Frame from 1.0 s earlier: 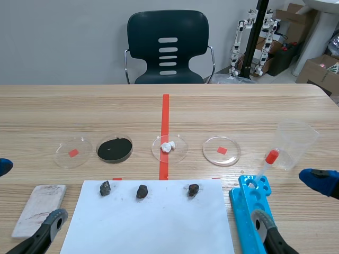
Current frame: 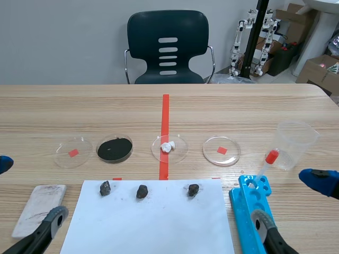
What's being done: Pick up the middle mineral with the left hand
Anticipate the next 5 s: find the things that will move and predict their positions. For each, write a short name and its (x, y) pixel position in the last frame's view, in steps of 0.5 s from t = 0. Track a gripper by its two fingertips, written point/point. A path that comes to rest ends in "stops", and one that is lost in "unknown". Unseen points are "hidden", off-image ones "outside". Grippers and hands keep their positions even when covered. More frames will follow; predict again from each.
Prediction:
robot's left gripper: (8, 165)/(57, 205) (35, 172)/(77, 197) (88, 156)/(131, 160) (100, 169)/(141, 170) (120, 175)/(161, 179) (121, 184)/(161, 191) (124, 186)/(162, 196) (127, 187)/(159, 195) (136, 189)/(150, 193) (140, 190)/(145, 192) (134, 179)/(139, 180)

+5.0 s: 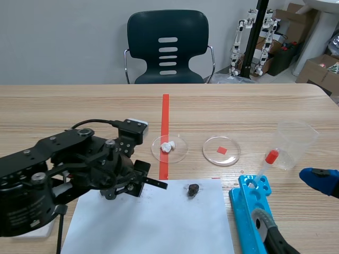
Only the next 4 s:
dark brown mineral rock: hidden (107, 152) (45, 148) (38, 154) stops
robot's left gripper: (134, 179)/(139, 180) (104, 149)/(109, 150) (41, 143)/(48, 147) (35, 152)/(43, 156) stops

